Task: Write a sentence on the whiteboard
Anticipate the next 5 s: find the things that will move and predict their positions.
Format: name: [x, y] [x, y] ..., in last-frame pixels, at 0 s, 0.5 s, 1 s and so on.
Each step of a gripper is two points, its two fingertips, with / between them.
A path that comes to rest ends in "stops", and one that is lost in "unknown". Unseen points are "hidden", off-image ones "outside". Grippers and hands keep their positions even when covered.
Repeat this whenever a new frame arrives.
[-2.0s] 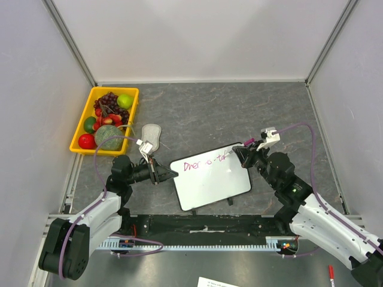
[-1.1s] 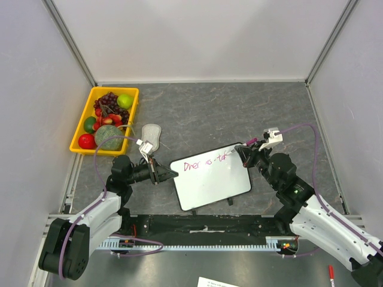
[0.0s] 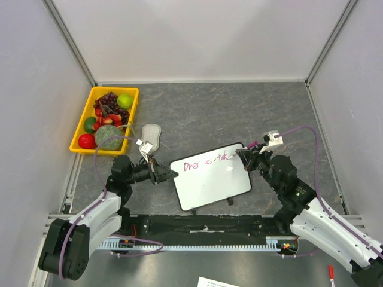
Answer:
marker with magenta cap: [243, 151] [244, 148] [244, 147] [244, 148] [246, 147] [244, 147] [244, 149] [247, 149] [251, 149] [254, 146] [255, 147]
robot's right gripper: [239, 150]/[239, 150] [241, 144]/[241, 144] [241, 146]/[241, 146] [240, 147]/[240, 147] [243, 146]/[243, 146] [242, 145]/[242, 145] [240, 147]/[240, 147] [240, 149]/[240, 149] [244, 149]/[244, 149] [250, 143]/[250, 143] [250, 146]/[250, 146]

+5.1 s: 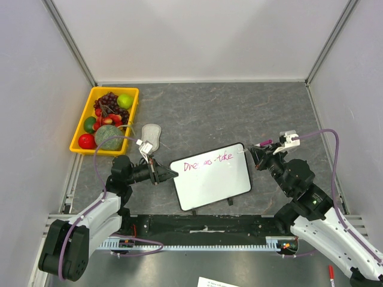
marker with magenta cap: [255, 147] [253, 148] [251, 148] [249, 149] [238, 155] [224, 163] [210, 170] [204, 173] [202, 174] [201, 174] [200, 176]
robot's right gripper: [250, 146]/[250, 146] [249, 147]/[249, 147] [247, 148]/[247, 148] [245, 149]/[245, 149] [238, 148]/[238, 148] [219, 156]/[219, 156] [206, 165]/[206, 165] [200, 173]/[200, 173] [198, 171]/[198, 171] stops

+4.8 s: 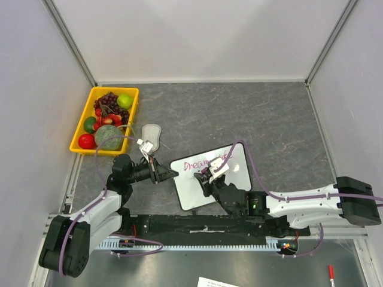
robot's right gripper: [197, 172]/[197, 172] [195, 175]/[195, 175] [194, 179]/[194, 179] [191, 178]/[191, 178] [192, 177]/[192, 177] [196, 173]/[196, 173] [200, 169]/[200, 169] [201, 169]/[201, 169] [199, 172]/[199, 172] [200, 175]/[200, 175] [204, 173]/[204, 173]

